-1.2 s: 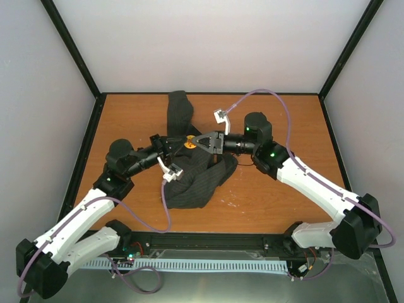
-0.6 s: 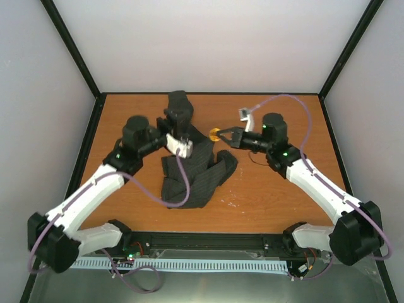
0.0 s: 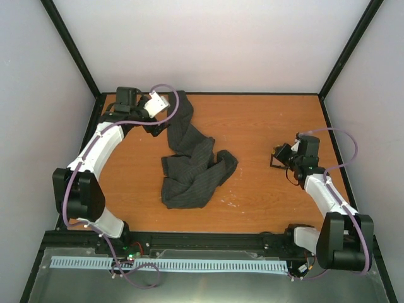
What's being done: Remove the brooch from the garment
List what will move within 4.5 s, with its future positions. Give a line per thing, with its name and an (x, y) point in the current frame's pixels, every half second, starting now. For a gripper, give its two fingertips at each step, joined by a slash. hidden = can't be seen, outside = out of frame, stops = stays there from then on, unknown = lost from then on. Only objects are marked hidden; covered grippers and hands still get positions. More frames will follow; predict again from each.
round orange brooch: (276, 152) (278, 160) hidden (278, 162) stops
robot's left gripper: (155, 106)/(169, 124) (129, 109)/(147, 116) (128, 120)/(146, 125) (129, 119)/(146, 124) (125, 114)/(143, 119) (118, 129)/(137, 131) (113, 145)/(135, 147) (110, 137)/(133, 139) (110, 137)/(133, 139) unknown
robot's right gripper: (277, 148)/(278, 149) (280, 158)/(280, 158) (278, 159)/(279, 160) (276, 156)/(283, 161) (287, 141)/(306, 153) (299, 144)/(319, 157) (294, 146)/(316, 156) (280, 137)/(304, 141) (280, 138)/(303, 142) unknown

